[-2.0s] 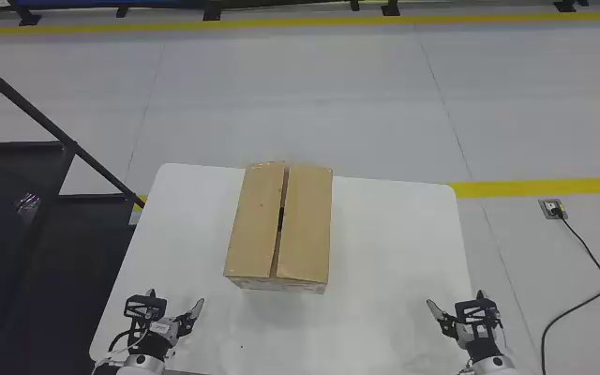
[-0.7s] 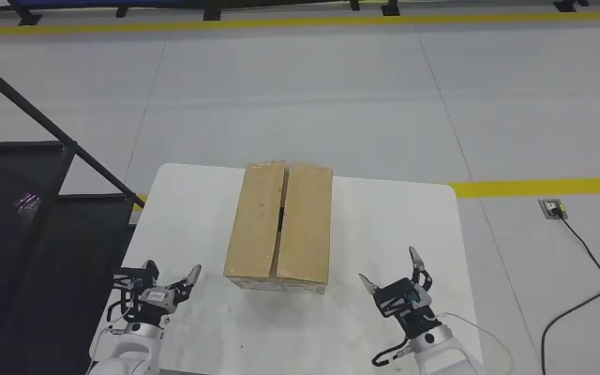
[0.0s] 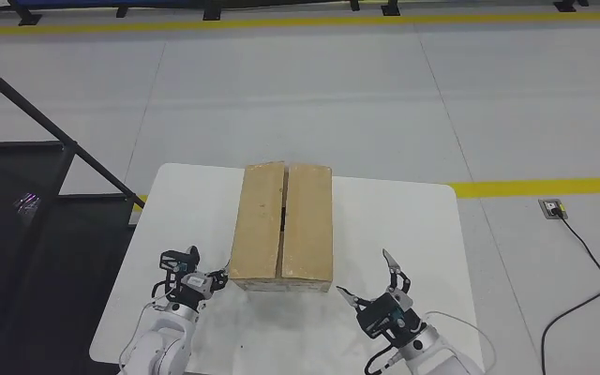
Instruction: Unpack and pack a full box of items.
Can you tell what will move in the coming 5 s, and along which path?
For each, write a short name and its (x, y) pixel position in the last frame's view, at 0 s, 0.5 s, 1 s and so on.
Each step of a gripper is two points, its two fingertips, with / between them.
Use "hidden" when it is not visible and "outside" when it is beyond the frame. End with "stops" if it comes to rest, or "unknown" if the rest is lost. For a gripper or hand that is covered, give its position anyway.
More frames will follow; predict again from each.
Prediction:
cardboard box: (282, 228) (299, 230) (302, 230) (305, 229) (307, 228) (309, 227) (310, 228) (311, 229) (312, 230) (315, 233) (319, 238)
clear tape strip: hidden hidden hidden hidden hidden hidden hidden hidden (283, 169) (279, 175) (273, 185)
robot's left gripper: (191, 248)/(240, 260) (224, 253)/(271, 275) (230, 255)/(277, 278) (253, 258)/(296, 289) (278, 265)/(317, 307) (173, 244)/(221, 262) (160, 237)/(207, 246) (184, 181)/(229, 191) (213, 180)/(252, 197) (222, 188)/(258, 210) (227, 200)/(261, 226)
robot's right gripper: (334, 291)/(387, 248) (331, 290)/(382, 246) (331, 288)/(378, 242) (337, 285)/(385, 240) (344, 286)/(392, 242) (341, 279)/(390, 233) (342, 277)/(393, 232) (356, 291)/(411, 248) (371, 299)/(430, 261) (371, 293)/(431, 255) (387, 301)/(423, 255)

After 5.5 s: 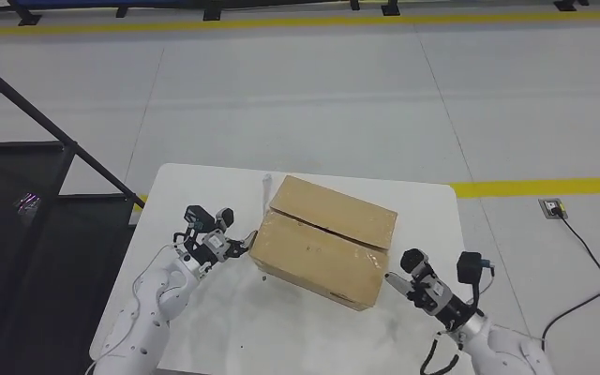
clear tape strip: (267, 195) (265, 199) (265, 201) (264, 204) (264, 204) (264, 204) (254, 205) (242, 223) (235, 231) stops
robot's left gripper: (228, 210)/(263, 237) (232, 215)/(266, 245) (235, 218)/(268, 248) (238, 223)/(270, 256) (207, 212)/(248, 232) (234, 200)/(274, 224) (224, 193)/(268, 212) (198, 202)/(245, 219) (193, 223)/(238, 245) (170, 228)/(216, 255) (179, 221)/(223, 249)
robot's right gripper: (386, 278)/(407, 252) (381, 277)/(389, 254) (370, 268)/(373, 263) (374, 272)/(381, 256) (399, 274)/(411, 241) (416, 291)/(429, 253) (416, 295)/(429, 258) (400, 286)/(412, 248) (391, 287)/(404, 247) (395, 273)/(413, 241) (391, 286)/(391, 251)

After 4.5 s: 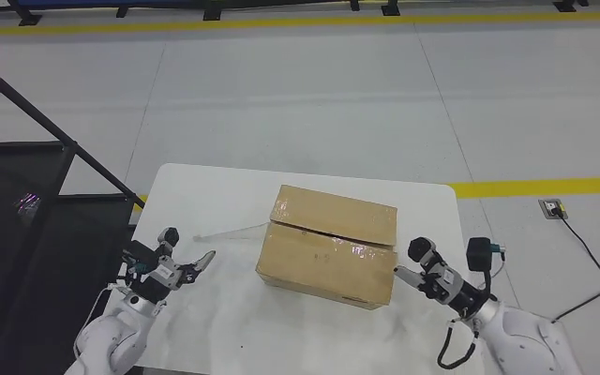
robot's left gripper: (170, 228)/(216, 255) (179, 221)/(223, 249) (208, 220)/(247, 260) (235, 248)/(263, 297) (237, 254)/(264, 301) (240, 255)/(267, 303) (241, 257)/(267, 305) (241, 255)/(267, 304) (243, 257)/(269, 304) (245, 253)/(271, 302) (229, 245)/(262, 290)
robot's right gripper: (395, 273)/(413, 241) (391, 286)/(391, 251) (389, 360)/(374, 292) outside/(356, 320) (387, 332)/(370, 274) (356, 301)/(353, 275) (366, 243)/(363, 247) (378, 194)/(381, 199) (357, 167)/(381, 180) (347, 170)/(362, 177) (303, 225)/(327, 228)

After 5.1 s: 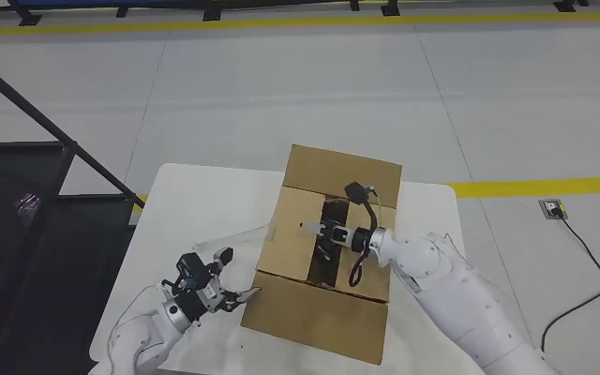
robot's left gripper: (228, 246)/(261, 292) (231, 252)/(263, 301) (238, 237)/(277, 281) (211, 225)/(257, 254) (177, 235)/(223, 254) (181, 238)/(224, 254) (159, 212)/(214, 237) (271, 213)/(311, 263) (296, 216)/(334, 254) (323, 247)/(355, 272) (343, 257)/(370, 272)
robot's right gripper: (301, 224)/(324, 229) (305, 204)/(310, 217) (275, 205)/(280, 211) (262, 218)/(264, 216) (303, 243)/(294, 216) (339, 287)/(326, 239) (359, 293)/(335, 241) (436, 314)/(406, 253) (446, 326)/(418, 264) (453, 309)/(430, 253) (469, 309)/(446, 258)

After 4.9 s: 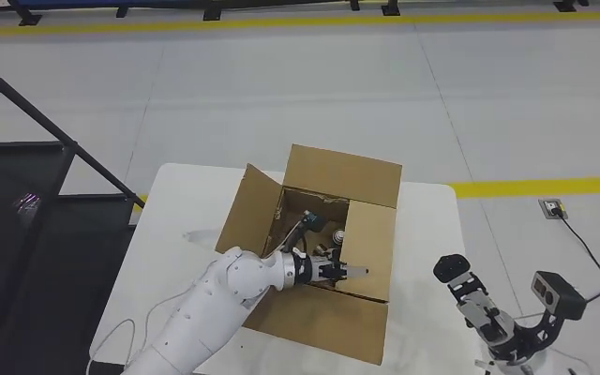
cardboard box: (326, 250) (326, 250) (326, 250) (326, 250) (326, 250) (326, 250) (326, 250) (327, 250) (323, 250) (308, 253) (302, 254)
clear tape strip: (222, 234) (222, 234) (222, 234) (222, 234) (222, 234) (222, 234) (222, 234) (222, 234) (218, 234) (206, 237) (200, 239)
small spray can: (339, 241) (339, 241) (339, 241) (339, 241) hidden hidden (339, 241) (340, 241) (336, 241) (322, 242) (314, 243)
short metal cylinder: (322, 253) (322, 253) hidden hidden hidden hidden (322, 253) (323, 253) (320, 253) (307, 256) (300, 260)
robot's left gripper: (340, 258)/(368, 272) (359, 248)/(386, 270) (398, 250)/(433, 279) (409, 261)/(447, 286) (400, 218)/(433, 249) (258, 213)/(290, 247) (196, 241)/(223, 245) (227, 227)/(237, 227) (227, 227)/(228, 227) (208, 236)/(209, 236) (199, 242)/(201, 241)
robot's right gripper: (465, 309)/(443, 257) (493, 311)/(465, 257) (540, 292)/(520, 258) (552, 296)/(531, 274) (524, 290)/(515, 260) (409, 278)/(426, 234) (371, 282)/(406, 235) (337, 275)/(382, 233) (323, 282)/(368, 237) (291, 273)/(332, 229) (295, 264)/(332, 226)

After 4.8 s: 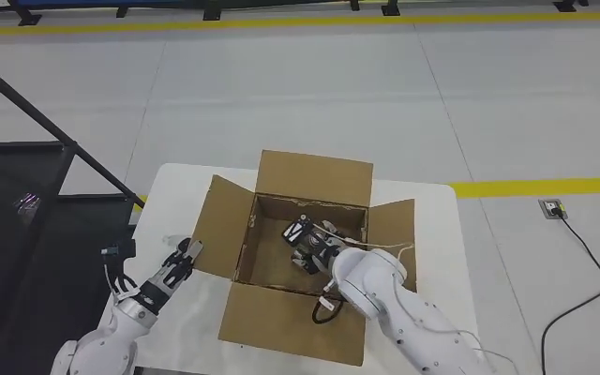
small spray can: (315, 243) (313, 244) (311, 244) (331, 247) (382, 253) (433, 259) (442, 266) stops
robot's left gripper: (200, 240)/(200, 240) (191, 242)/(206, 241) (186, 244)/(205, 246) (176, 237)/(192, 240) (185, 231)/(198, 233) (180, 233)/(191, 235) (180, 235)/(191, 238) (180, 238)/(191, 242) (164, 246)/(172, 254) (148, 262)/(153, 274) (160, 262)/(165, 276)
robot's right gripper: (292, 265)/(330, 224) (295, 261)/(330, 227) (305, 244)/(315, 235) (328, 229)/(342, 219) (452, 225)/(471, 222) (439, 254)/(453, 252) (437, 265)/(451, 263) (427, 241)/(485, 233) (297, 263)/(344, 212) (269, 266)/(308, 229) (273, 270)/(311, 236)

